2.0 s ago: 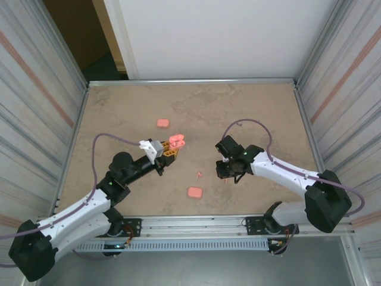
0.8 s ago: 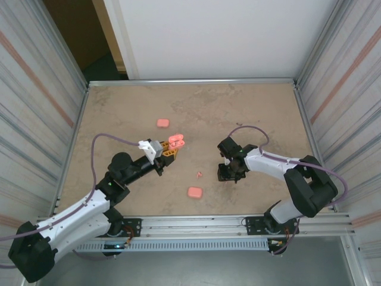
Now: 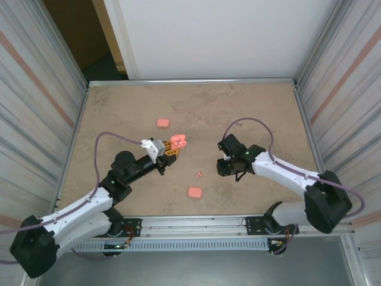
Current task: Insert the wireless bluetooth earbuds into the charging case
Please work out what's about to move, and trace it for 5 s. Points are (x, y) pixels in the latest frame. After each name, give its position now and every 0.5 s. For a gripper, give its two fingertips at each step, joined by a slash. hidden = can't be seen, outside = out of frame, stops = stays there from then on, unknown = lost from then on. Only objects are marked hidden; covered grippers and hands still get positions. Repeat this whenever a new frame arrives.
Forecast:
pink charging case: (179, 142) (183, 142) (188, 141) (188, 141) (188, 140) (188, 140) (188, 139) (189, 139) (191, 140) (193, 140) (194, 140)
pink earbud: hidden hidden (206, 132) (196, 134) (192, 135) (190, 136) (190, 137) (191, 138) (193, 139) (195, 140) (196, 140)
robot's left gripper: (177, 146)/(179, 149) (182, 146)/(184, 150) (186, 144)/(188, 148) (187, 144)/(189, 148) (187, 144)/(189, 147) (187, 144)/(189, 147) (187, 143)/(189, 147) (187, 142)/(189, 145) (188, 142)/(190, 146) (193, 145)/(193, 148) (193, 144)/(194, 148)
robot's right gripper: (221, 169)/(225, 168) (218, 147)/(222, 146) (204, 134)/(208, 132) (195, 134)/(199, 132) (193, 135)/(197, 133) (192, 137)/(196, 134) (190, 138)/(197, 134) (197, 132)/(207, 126) (204, 138)/(218, 130) (195, 144)/(203, 134) (194, 145)/(199, 136)

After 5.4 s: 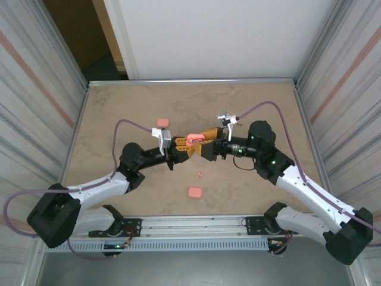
pink charging case: (195, 140) (185, 136) (176, 132) (168, 133) (159, 138) (161, 140) (163, 142) (167, 142) stops
robot's left gripper: (194, 144)/(195, 148) (194, 144)/(195, 148) (186, 138)/(188, 141) (157, 134)/(159, 134) (158, 141)/(160, 140) (161, 143)/(163, 142) (162, 144)/(164, 143) (160, 144)/(164, 142) (155, 135)/(161, 134) (141, 128)/(151, 129) (132, 131)/(145, 133)
robot's right gripper: (195, 145)/(200, 136) (196, 146)/(201, 136) (206, 144)/(214, 135) (215, 145)/(227, 140) (217, 146)/(230, 143) (218, 147)/(231, 144) (218, 147)/(231, 144) (219, 148)/(232, 145) (215, 150)/(228, 146) (195, 183)/(202, 166) (196, 196)/(198, 177)

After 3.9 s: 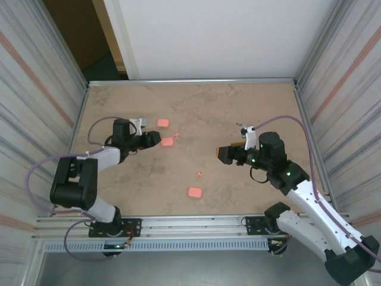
pink charging case: (195, 192) (195, 192) (195, 192) (195, 192) (195, 192) (192, 191) (190, 181) hidden hidden hidden hidden
robot's left gripper: (157, 138)/(162, 137) (144, 128)/(153, 129) (133, 130)/(145, 132) (132, 132)/(145, 134) (132, 132)/(145, 134) (132, 132)/(145, 134) (139, 136)/(150, 139) (162, 143)/(170, 148) (184, 148)/(190, 154) (195, 151)/(199, 156) (199, 152)/(201, 155)
robot's right gripper: (217, 149)/(230, 145) (198, 175)/(207, 161) (195, 195)/(197, 175) (200, 200)/(200, 182) (198, 201)/(198, 185) (197, 199)/(197, 190) (192, 186)/(193, 176) (197, 164)/(199, 155) (199, 159)/(202, 150) stops

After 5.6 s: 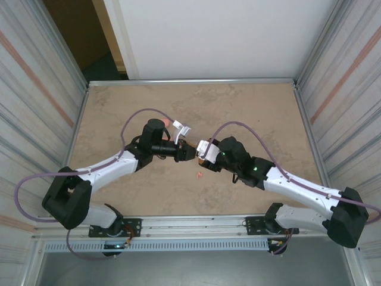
pink charging case: hidden (192, 142) (179, 137) (174, 138) (173, 138) (173, 138) (173, 138) (173, 138) (173, 138) (173, 140) (170, 141)
robot's left gripper: (200, 152)/(201, 153) (191, 144)/(192, 146) (178, 138)/(180, 141) (174, 140)/(176, 143) (173, 139)/(175, 143) (173, 139)/(175, 143) (174, 141)/(176, 145) (173, 140)/(175, 144) (175, 142)/(176, 146) (174, 143)/(176, 147) (169, 144)/(171, 148)
robot's right gripper: (201, 157)/(206, 144) (205, 159)/(215, 142) (207, 157)/(223, 140) (205, 154)/(217, 138) (193, 149)/(203, 130) (182, 143)/(192, 125) (180, 137)/(191, 121) (180, 135)/(191, 120) (179, 129)/(191, 114) (186, 127)/(199, 112) (202, 138)/(218, 129)

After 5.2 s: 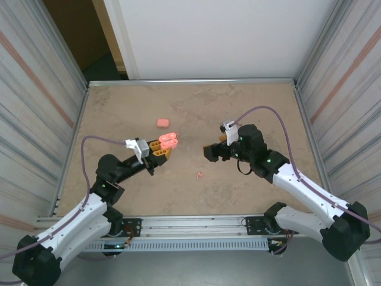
pink earbud: (199, 175) (199, 175) (199, 175) (199, 175) (199, 175) (199, 175) (199, 175) (199, 175) (199, 173) (197, 167) (196, 159)
robot's right gripper: (204, 147)/(219, 139) (204, 162)/(216, 156) (200, 164)/(209, 161) (197, 166)/(205, 163) (195, 169)/(202, 166) (195, 173)/(201, 170) (195, 173)/(200, 171) (196, 174)/(201, 172) (198, 176)/(201, 174) (198, 169)/(201, 168) (198, 158)/(201, 156)

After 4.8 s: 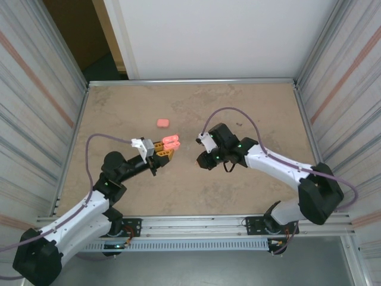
pink charging case: (171, 143) (175, 145) (178, 146) (179, 147) (179, 147) (179, 147) (179, 147) (179, 147) (177, 145) (174, 144) (171, 144)
pink earbud: (196, 163) (196, 153) (190, 145) (181, 143) (177, 144) (176, 146) (175, 147) (176, 147) (174, 146) (171, 146) (168, 146)
robot's left gripper: (171, 147)/(173, 150) (175, 148)/(177, 152) (178, 150)/(180, 153) (178, 150)/(180, 153) (179, 150)/(180, 153) (179, 150)/(181, 154) (179, 150)/(181, 154) (179, 150)/(181, 154) (177, 149)/(179, 153) (174, 148)/(176, 152) (171, 149)/(173, 153)
robot's right gripper: (199, 162)/(201, 160) (200, 153)/(202, 150) (192, 146)/(195, 143) (182, 145)/(184, 142) (180, 145)/(182, 142) (178, 147)/(180, 144) (176, 150)/(180, 143) (180, 147)/(187, 134) (194, 140)/(206, 128) (202, 138)/(219, 126) (204, 134)/(221, 127)

